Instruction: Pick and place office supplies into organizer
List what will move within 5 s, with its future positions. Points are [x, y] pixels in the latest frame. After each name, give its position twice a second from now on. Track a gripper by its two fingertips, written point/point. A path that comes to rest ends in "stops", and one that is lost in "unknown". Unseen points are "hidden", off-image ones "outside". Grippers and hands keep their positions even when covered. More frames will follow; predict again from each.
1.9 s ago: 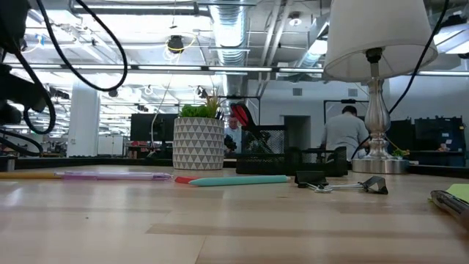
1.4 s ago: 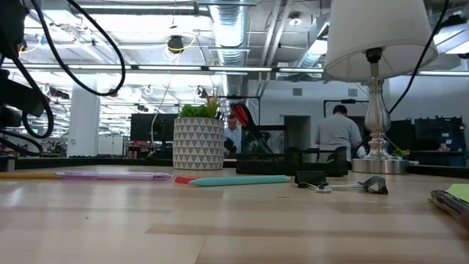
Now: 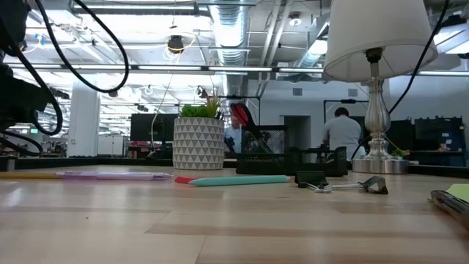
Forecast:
yellow pencil: [10, 175] [10, 175] [13, 167] [31, 164] [39, 163] [47, 163] [60, 162] [76, 161] [76, 162] [109, 146] hidden
robot's left gripper: outside outside outside outside outside outside outside [2, 147]/[2, 147] [3, 147]/[2, 147] [44, 85]/[38, 74] outside
robot's right gripper: outside outside outside [153, 6]/[156, 20] [62, 98]/[78, 110] [64, 159]/[79, 163] [69, 162]/[82, 165] [71, 167]/[80, 168] [67, 168]/[69, 169] [79, 160]/[80, 161] outside

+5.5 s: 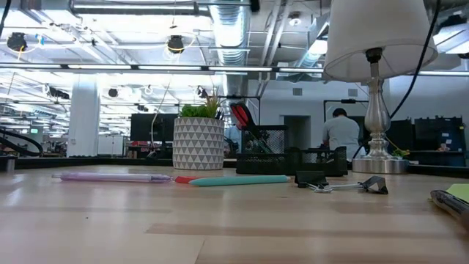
yellow pencil: hidden hidden [258, 109] [261, 127] [265, 140] stops
robot's left gripper: outside outside outside outside outside outside outside [87, 79]/[84, 78] [106, 109]/[101, 106] outside outside
robot's right gripper: outside [232, 72]/[232, 73] [244, 99]/[245, 99] [231, 109]/[231, 109] [231, 113]/[234, 115] [230, 93]/[233, 96] outside outside outside outside [300, 125]/[296, 130]

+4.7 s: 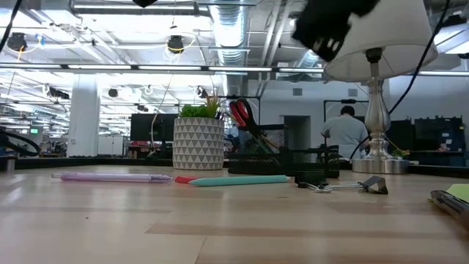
teal pen: [239, 180] [239, 180] [239, 180] [239, 180] [238, 180] [235, 180] [233, 180] [228, 178] [228, 172] [229, 175] [232, 178]
robot's left gripper: outside outside outside outside outside outside [211, 97]/[217, 87] [236, 179]/[249, 181] [227, 153]/[234, 154] [203, 140]/[206, 141] [238, 139]/[244, 136]
robot's right gripper: [297, 34]/[293, 45] [303, 147]/[299, 150] [290, 150]/[285, 150] [293, 182]/[282, 179] [299, 194]/[291, 192] [299, 201]/[294, 199] [299, 202]/[295, 200] [295, 201]/[294, 201] [297, 201]/[297, 201] [291, 181]/[291, 181] [293, 182]/[293, 182]

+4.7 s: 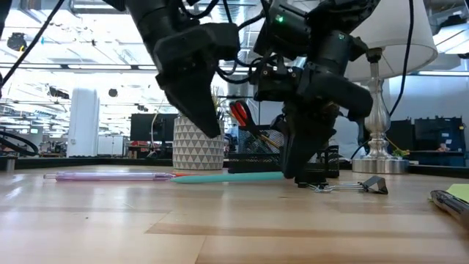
teal pen: [229, 177] [234, 180] [232, 178] [230, 175] [226, 167] [221, 160] [217, 153] hidden hidden [276, 99] [268, 118]
robot's left gripper: [214, 138]/[218, 137] [237, 156]/[244, 154] [241, 158]/[251, 158] [227, 125]/[233, 119] [242, 131]/[250, 130] [250, 148]/[257, 148] [243, 150]/[245, 150] [256, 21]/[258, 19] [273, 35]/[275, 33] [279, 89]/[281, 88] [273, 107]/[279, 105]
robot's right gripper: [289, 178]/[289, 178] [293, 183]/[293, 183] [294, 182]/[294, 182] [291, 176]/[291, 176] [274, 120]/[274, 120] [272, 122]/[272, 122] [277, 112]/[276, 113] outside outside outside/[332, 0] [330, 8]/[330, 9]

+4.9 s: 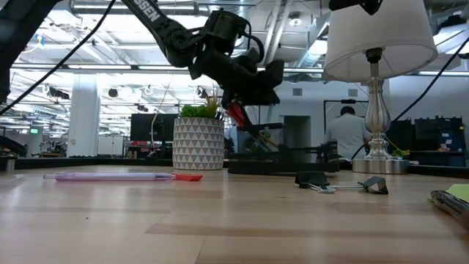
teal pen: [269, 116] [267, 127] [264, 138] stops
robot's left gripper: [276, 104]/[280, 103] [278, 96]/[289, 92] [301, 31]/[312, 24] [325, 6]/outside outside [313, 54]/[336, 22] [348, 153]/[382, 133] [400, 135]/[441, 107] [395, 148]/[442, 118] [374, 174]/[448, 133] [399, 42]/outside
robot's right gripper: [330, 6]/[330, 8] [335, 0]/[335, 1] outside outside outside outside outside outside outside outside outside

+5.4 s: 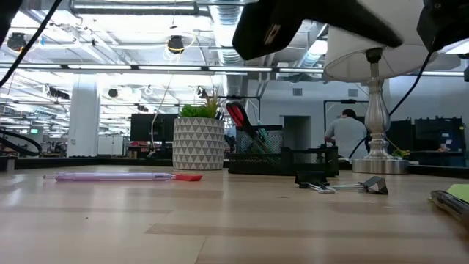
dark gray pen: [460, 209] [460, 209] [460, 209] [460, 209] [460, 209] [456, 209] [433, 207] [407, 208] [453, 209] [270, 57] [246, 73]
robot's left gripper: [401, 42]/[447, 2] [399, 33]/outside outside outside outside outside outside outside outside outside outside
robot's right gripper: outside outside outside outside [463, 117]/[405, 121] outside outside/[419, 241] outside [421, 263]/[404, 260] [208, 30]/[207, 31] [213, 26]/[213, 27]

